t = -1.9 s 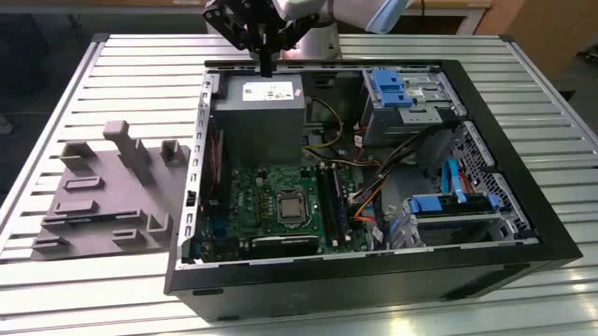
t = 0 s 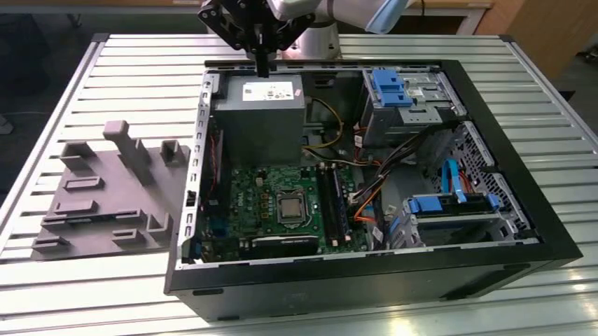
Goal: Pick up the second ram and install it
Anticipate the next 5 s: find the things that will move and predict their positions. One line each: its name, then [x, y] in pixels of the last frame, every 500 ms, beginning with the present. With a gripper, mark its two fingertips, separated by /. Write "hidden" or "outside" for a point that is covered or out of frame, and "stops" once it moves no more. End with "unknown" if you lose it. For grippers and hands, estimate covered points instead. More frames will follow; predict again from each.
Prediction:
gripper: [264, 77]/[264, 77] [264, 77]/[263, 77] [263, 77]/[262, 77] [261, 77]/[261, 77] [260, 77]/[259, 77] [258, 77]/[258, 77] [257, 77]/[257, 77] [256, 77]/[256, 77] [254, 77]/[254, 77] stops

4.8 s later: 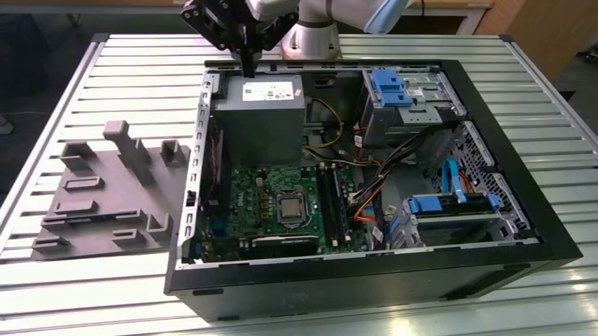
gripper: [251, 77]/[250, 77] [247, 77]/[247, 77] [243, 78]/[243, 78] [238, 78]/[238, 78] [234, 78]/[234, 78] [230, 78]/[230, 78] [226, 78]/[226, 78] [222, 78]/[222, 78] [218, 78]/[218, 78] [214, 78]/[214, 78] [210, 78]/[210, 78]

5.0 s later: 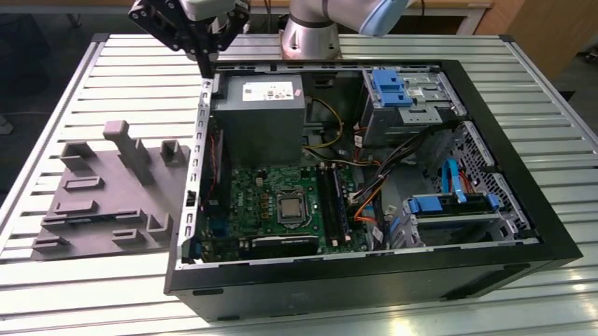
gripper: [210, 78]/[210, 78] [207, 78]/[206, 78] [203, 78]/[202, 78] [199, 79]/[198, 79] [195, 79]/[194, 79] [191, 79]/[191, 79] [188, 79]/[188, 79] [185, 79]/[185, 79] [182, 79]/[181, 79] [179, 79]/[179, 79] [177, 79]/[176, 79]

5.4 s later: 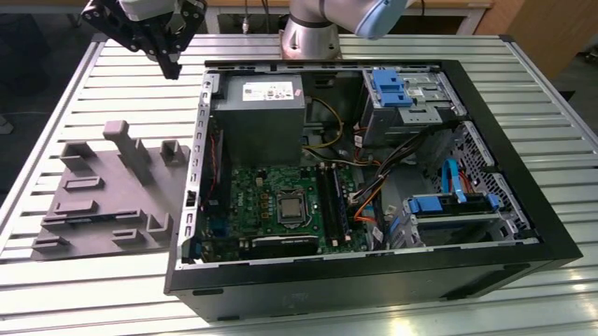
gripper: [175, 79]/[174, 79] [172, 79]/[171, 79] [169, 79]/[169, 79] [167, 79]/[166, 79] [164, 79]/[164, 79] [161, 79]/[161, 79] [159, 79]/[158, 79] [156, 80]/[155, 80] [153, 80]/[152, 80] [150, 80]/[150, 80] [147, 80]/[146, 80]

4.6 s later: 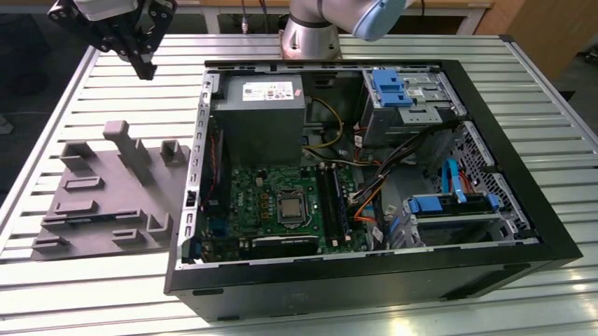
gripper: [149, 80]/[149, 80] [146, 80]/[146, 80] [143, 80]/[143, 80] [141, 80]/[140, 80] [138, 80]/[137, 80] [135, 80]/[134, 80] [131, 80]/[131, 80] [129, 80]/[128, 80] [126, 80]/[125, 80] [123, 80]/[123, 80] [121, 80]/[120, 80]

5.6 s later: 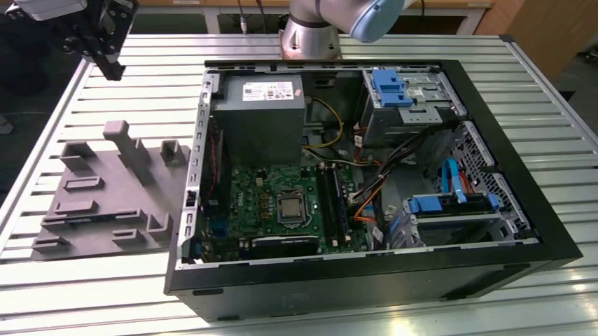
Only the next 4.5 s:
gripper: [117, 80]/[117, 80] [114, 81]/[114, 81] [112, 82]/[111, 82] [109, 82]/[109, 82] [107, 83]/[107, 83] [105, 83]/[105, 83] [104, 83]/[103, 83] [102, 84]/[101, 84] [99, 84]/[99, 84] [97, 84]/[96, 84]

